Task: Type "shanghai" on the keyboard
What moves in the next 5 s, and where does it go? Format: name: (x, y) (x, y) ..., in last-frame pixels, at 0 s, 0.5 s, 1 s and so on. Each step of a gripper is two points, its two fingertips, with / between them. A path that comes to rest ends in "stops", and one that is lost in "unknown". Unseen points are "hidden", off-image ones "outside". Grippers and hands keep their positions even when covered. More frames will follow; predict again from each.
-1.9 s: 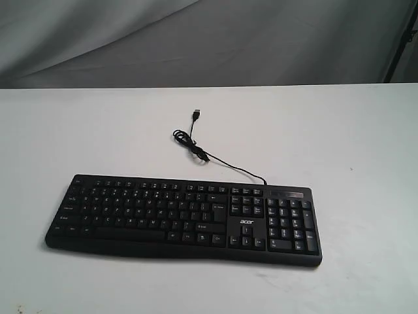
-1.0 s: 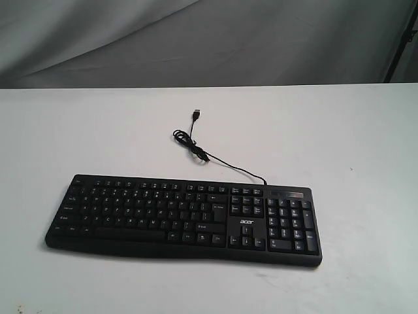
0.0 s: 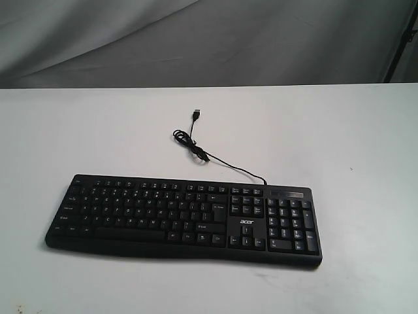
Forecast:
robot's right gripper: outside outside (232, 70)/(232, 70) (103, 203)/(103, 203) (89, 202)/(89, 202) (89, 200)/(89, 200) (90, 198)/(90, 198) (91, 198)/(91, 198) (91, 195)/(91, 195) (92, 201)/(92, 201) (92, 204)/(92, 204)

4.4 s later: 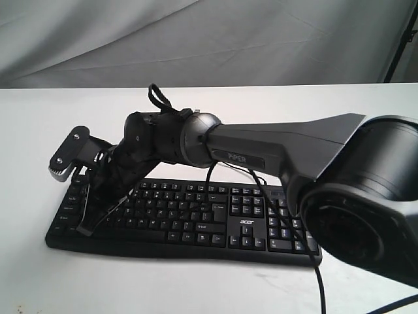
robot's right gripper: (94, 202)/(94, 202) (91, 202)/(91, 202) (89, 199)/(89, 199) (142, 202)/(142, 202) (140, 205)/(140, 205) (137, 204)/(137, 204) (133, 208)/(133, 208) (136, 210)/(136, 210) (136, 210)/(136, 210) (78, 191)/(78, 191) (80, 203)/(80, 203)

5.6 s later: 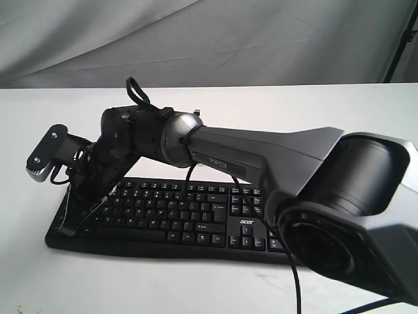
robot's right gripper: (78, 203)/(78, 203) (78, 210)/(78, 210) (129, 208)/(129, 208) (139, 215)/(139, 215) (138, 218)/(138, 218) (139, 221)/(139, 221) (125, 201)/(125, 201) (123, 206)/(123, 206) (126, 211)/(126, 211) (136, 206)/(136, 206) (137, 209)/(137, 209)

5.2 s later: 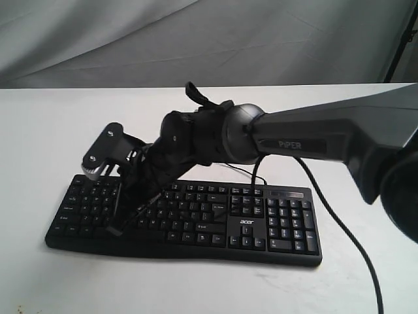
robot's right gripper: (126, 201)/(126, 201) (82, 198)/(82, 198) (76, 202)/(76, 202) (75, 202)/(75, 202) (79, 208)/(79, 208) (108, 187)/(108, 187) (153, 199)/(153, 199) (155, 196)/(155, 196) (156, 196)/(156, 196) (157, 199)/(157, 199) (158, 201)/(158, 201)

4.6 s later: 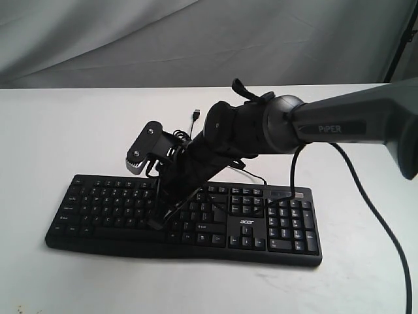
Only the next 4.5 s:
robot's right gripper: (157, 199)/(157, 199) (158, 195)/(158, 195) (173, 117)/(173, 117) (174, 60)/(174, 60) (369, 1)/(369, 1) outside stops

